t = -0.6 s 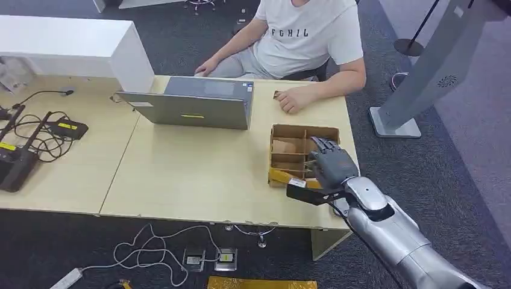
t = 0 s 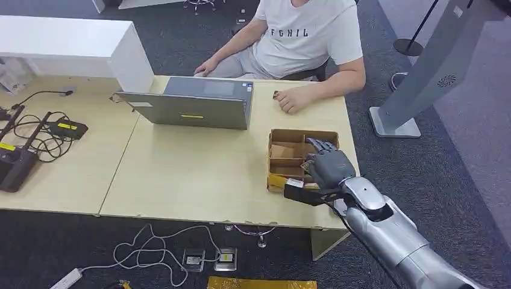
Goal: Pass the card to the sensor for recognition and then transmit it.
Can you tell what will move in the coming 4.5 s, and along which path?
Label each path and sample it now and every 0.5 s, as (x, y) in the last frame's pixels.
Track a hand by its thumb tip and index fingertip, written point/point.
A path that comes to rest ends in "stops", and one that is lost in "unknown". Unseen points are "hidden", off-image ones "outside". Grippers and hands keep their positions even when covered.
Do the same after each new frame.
small olive card: (310, 166) (310, 159) (311, 152) (320, 137) (333, 110) (335, 95) (331, 92) (327, 88) (293, 85) (288, 93)
robot hand: (306, 168)/(309, 158) (306, 161)/(310, 151) (307, 155)/(311, 145) (317, 140)/(316, 132) (331, 114)/(327, 109) (335, 105)/(332, 95) (333, 108)/(333, 89) (331, 111)/(334, 83) (329, 119)/(341, 72) (365, 102)/(386, 52)
human hand on the right: (279, 94)/(276, 99) (279, 94)/(277, 98) (279, 93)/(277, 98) (279, 92)/(276, 95) (295, 85)/(295, 93) (311, 80)/(310, 91) (317, 80)/(315, 89) (324, 80)/(320, 87) (293, 78)/(293, 85) (286, 84)/(287, 91)
human hand on the left: (204, 75)/(196, 73) (204, 75)/(196, 73) (204, 75)/(196, 73) (204, 75)/(196, 73) (204, 75)/(196, 73) (204, 75)/(196, 73) (204, 75)/(196, 73) (204, 75)/(196, 73) (216, 67)/(208, 67) (227, 71)/(220, 76)

